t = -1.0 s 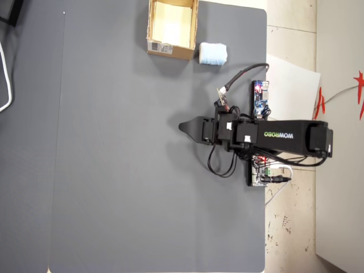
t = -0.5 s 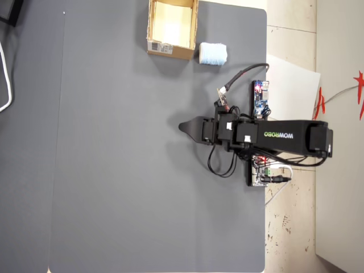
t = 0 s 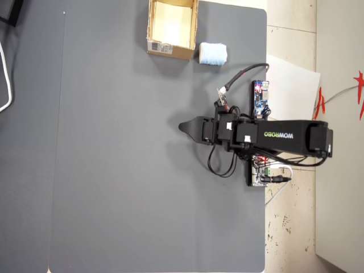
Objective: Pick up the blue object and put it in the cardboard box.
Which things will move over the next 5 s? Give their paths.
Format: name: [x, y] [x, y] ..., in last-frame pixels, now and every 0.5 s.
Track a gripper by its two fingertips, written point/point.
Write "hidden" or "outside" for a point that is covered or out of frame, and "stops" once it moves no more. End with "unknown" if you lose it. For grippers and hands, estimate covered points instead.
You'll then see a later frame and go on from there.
black robot gripper: [179, 127]/[182, 127] [179, 127]/[182, 127] [179, 127]/[182, 127] [179, 127]/[182, 127] [181, 105]/[185, 117] [192, 84]/[194, 103] [206, 63]/[205, 88] [214, 49]/[211, 77] [212, 48]/[210, 73] [210, 45]/[210, 68] [211, 35]/[210, 58]

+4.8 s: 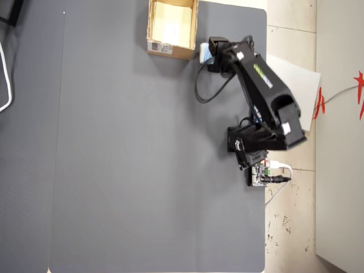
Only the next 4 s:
light blue yarn spool: [213, 53] [214, 40] [189, 26] [171, 18] [175, 27] stops
black robot gripper: [210, 42]/[209, 65] [212, 25]/[210, 48] [194, 12]/[193, 36] [180, 2]/[180, 27] [175, 24]/[178, 46] [172, 76]/[177, 89] [176, 107]/[180, 114] [179, 123]/[182, 125] [179, 123]/[182, 125]

